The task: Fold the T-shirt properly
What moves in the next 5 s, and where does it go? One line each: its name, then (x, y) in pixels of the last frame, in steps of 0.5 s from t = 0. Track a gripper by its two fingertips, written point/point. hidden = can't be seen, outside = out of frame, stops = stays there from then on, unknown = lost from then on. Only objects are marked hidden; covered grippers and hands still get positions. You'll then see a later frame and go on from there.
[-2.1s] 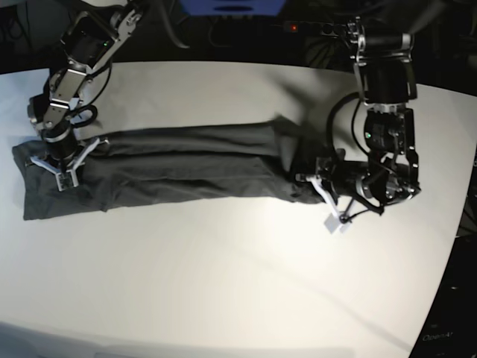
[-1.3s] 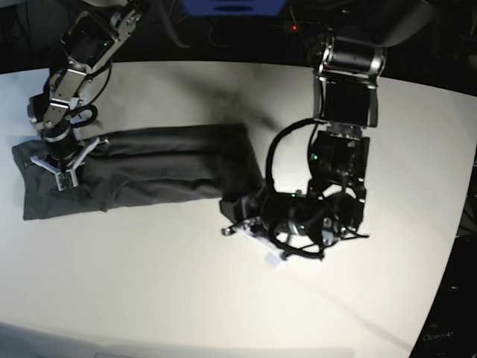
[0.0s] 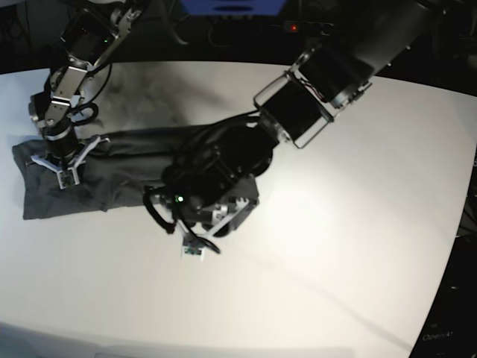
robot's left gripper: (202, 199)/(199, 199) (183, 173)/(180, 172) (199, 172)/(197, 171) (197, 184)/(195, 182) (169, 173)/(166, 172) (183, 174)/(180, 173) (158, 189)/(135, 176) (188, 161)/(186, 160) (227, 178)/(225, 178) (237, 169)/(235, 169) (239, 174)/(237, 174)

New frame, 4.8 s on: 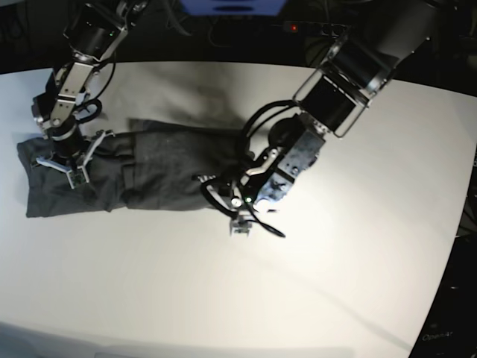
dark grey T-shirt: (136, 170) (139, 171) (152, 173) (164, 176) (173, 177) (174, 177) (175, 177) (177, 178) (180, 178) (182, 180) (187, 183)
robot's left gripper: (237, 173)/(235, 173) (244, 174)/(242, 173) (264, 180)/(262, 179) (281, 180)/(279, 179) (284, 179)/(282, 179) (285, 179)/(283, 179) (288, 178)/(286, 178) (289, 177)/(287, 177) stops
robot's right gripper: (85, 176)/(84, 176) (62, 203)/(61, 204) (5, 214)/(4, 214) (29, 185)/(16, 185) (39, 197)/(10, 191) (59, 200)/(36, 194) (61, 182)/(38, 177) (84, 175)/(61, 171) (104, 179)/(81, 176) (95, 176)/(93, 176) (102, 201)/(99, 201)

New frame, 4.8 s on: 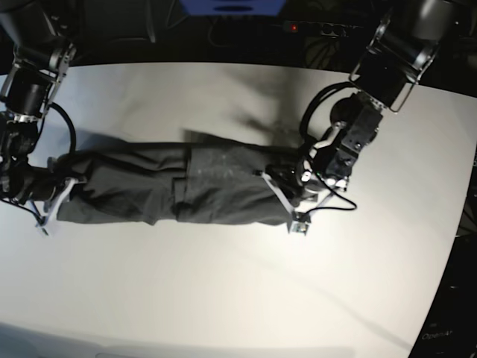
dark grey T-shirt: (181, 183) (195, 183) (209, 183) (223, 183) (227, 183) (229, 175) (232, 176) (234, 180) (232, 180) (225, 182) (220, 183)
robot's left gripper: (292, 177)/(290, 176) (292, 176)/(290, 176) (292, 177)/(290, 176) (292, 176)/(290, 176) (290, 176)/(288, 176) (289, 159)/(287, 158) (306, 175)/(304, 175) (307, 192)/(305, 192) (333, 162)/(331, 162) (357, 170)/(355, 170) (325, 175)/(323, 175)
robot's right gripper: (89, 191)/(86, 191) (142, 195)/(139, 196) (215, 184)/(213, 187) (232, 170)/(230, 173) (188, 179)/(186, 182) (187, 182)/(185, 185) (191, 181)/(189, 184) (190, 181)/(188, 184) (188, 182)/(186, 185) (182, 189)/(180, 192) (180, 192)/(179, 195)

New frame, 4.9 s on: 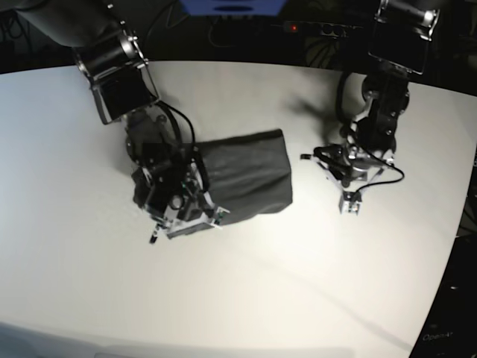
dark grey T-shirt: (221, 183) (219, 183) (218, 184) (225, 182) (234, 181) (236, 180) (238, 180) (239, 179) (240, 179) (241, 180) (238, 175)
robot's left gripper: (332, 174)/(329, 173) (313, 177)/(311, 176) (318, 186)/(316, 186) (319, 186)/(317, 185) (328, 176)/(326, 176) (331, 167)/(329, 166) (330, 166)/(328, 165) (330, 166)/(328, 165) (341, 146)/(339, 146) (340, 139)/(338, 138) (340, 138)/(338, 138)
robot's right gripper: (177, 190)/(175, 193) (186, 205)/(184, 208) (188, 196)/(187, 199) (224, 183)/(223, 187) (255, 163)/(255, 166) (253, 174)/(253, 177) (257, 172)/(257, 176) (255, 154)/(258, 192) (246, 154)/(249, 194) (249, 175)/(249, 217) (248, 140)/(247, 182)

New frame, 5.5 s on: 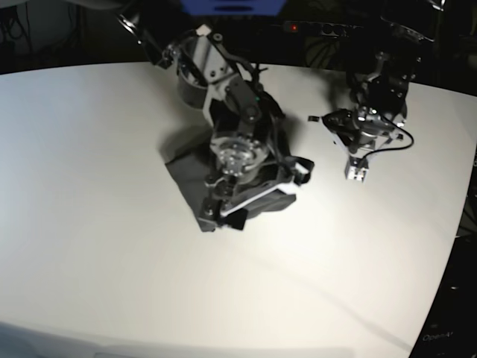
dark grey T-shirt: (238, 174) (238, 175) (239, 174) (240, 167) (241, 163) stops
robot's left gripper: (340, 138)/(338, 138) (340, 137)/(338, 137) (340, 137)/(338, 137) (341, 141)/(339, 140) (344, 143)/(342, 142) (348, 146)/(346, 145) (332, 149)/(330, 148) (340, 182)/(337, 181) (338, 200)/(318, 192) (330, 195)/(313, 183) (322, 199)/(307, 184)
robot's right gripper: (243, 160)/(226, 208) (251, 160)/(219, 199) (269, 151)/(237, 179) (286, 169)/(255, 199) (228, 183)/(195, 205) (192, 175)/(160, 197) (187, 171)/(154, 193) stops

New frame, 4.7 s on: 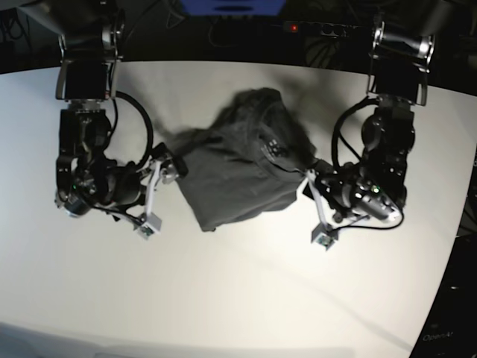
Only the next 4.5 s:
dark grey T-shirt: (241, 163) (241, 163) (241, 163) (241, 163) (239, 163) (238, 162) (239, 161) (240, 160) (242, 163) (235, 172)
robot's left gripper: (328, 199)/(310, 187) (320, 198)/(306, 181) (337, 192)/(322, 179) (321, 201)/(306, 188) (312, 191)/(298, 179) (299, 195)/(285, 184) (302, 180)/(289, 171) (297, 175)/(292, 173) (297, 178)/(295, 176) (279, 200)/(277, 199)
robot's right gripper: (185, 170)/(152, 192) (185, 171)/(152, 193) (186, 171)/(153, 194) (198, 167)/(166, 193) (194, 171)/(162, 197) (194, 171)/(162, 197) (194, 171)/(162, 197) (200, 171)/(168, 197) (204, 171)/(172, 197) (199, 175)/(167, 202)

